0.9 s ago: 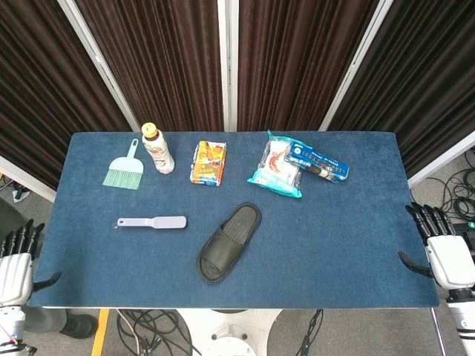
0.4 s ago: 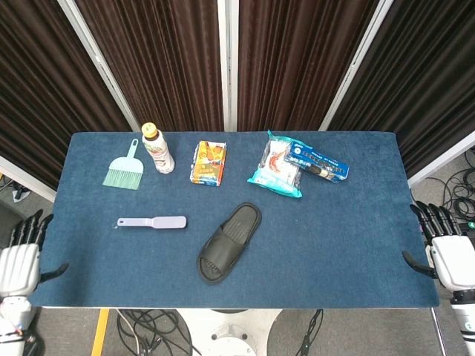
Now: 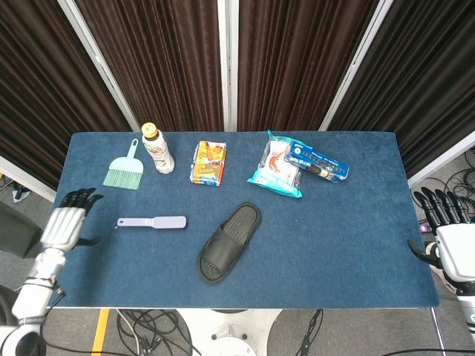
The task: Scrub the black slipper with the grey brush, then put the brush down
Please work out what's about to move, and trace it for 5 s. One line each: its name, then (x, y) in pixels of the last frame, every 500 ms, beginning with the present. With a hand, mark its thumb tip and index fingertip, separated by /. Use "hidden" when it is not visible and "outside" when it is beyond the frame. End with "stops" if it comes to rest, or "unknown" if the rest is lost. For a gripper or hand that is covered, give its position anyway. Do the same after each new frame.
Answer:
grey brush: (153, 222) (153, 222) (153, 222) (153, 224) (154, 216) (155, 219) (160, 244) (171, 252) (181, 246) (190, 243) (191, 258)
left robot hand: (100, 239)/(102, 196) (131, 230)/(137, 205) (138, 236)/(141, 215) (144, 237)/(146, 218) (148, 228)/(148, 213) (152, 229)/(151, 215) (155, 251)/(160, 236) (164, 258)/(171, 243) (173, 252)/(180, 239) (181, 248)/(188, 236) (182, 262)/(190, 250)
right robot hand: (409, 240)/(414, 192) (408, 241)/(413, 193) (410, 244)/(416, 196) (411, 245)/(418, 197) (407, 246)/(413, 198) (368, 243)/(362, 199) (289, 239)/(259, 204) (258, 236)/(224, 211) (252, 233)/(223, 212) stops

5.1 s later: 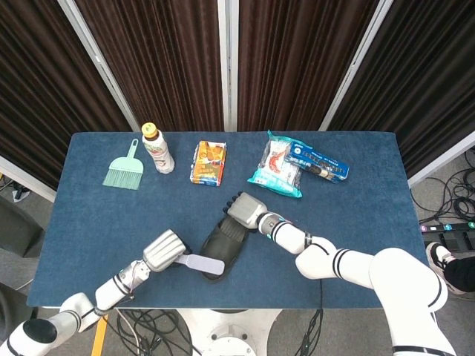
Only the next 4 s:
grey brush: (191, 261) (192, 239) (195, 253) (193, 251) (193, 260) (180, 246) (159, 226) stops
left robot hand: (182, 264)/(190, 252) (184, 244)/(191, 231) (186, 255)/(195, 243) (185, 255)/(193, 242) (184, 262)/(192, 250) (172, 251)/(179, 238) (152, 232)/(157, 219) (153, 238)/(161, 197) (72, 248)/(63, 203)
right robot hand: (251, 232)/(223, 210) (251, 233)/(223, 211) (251, 233)/(223, 211) (251, 233)/(224, 212) (251, 233)/(224, 212) (255, 234)/(222, 208) (276, 222)/(244, 186) (323, 220)/(302, 174) (392, 236)/(395, 187)

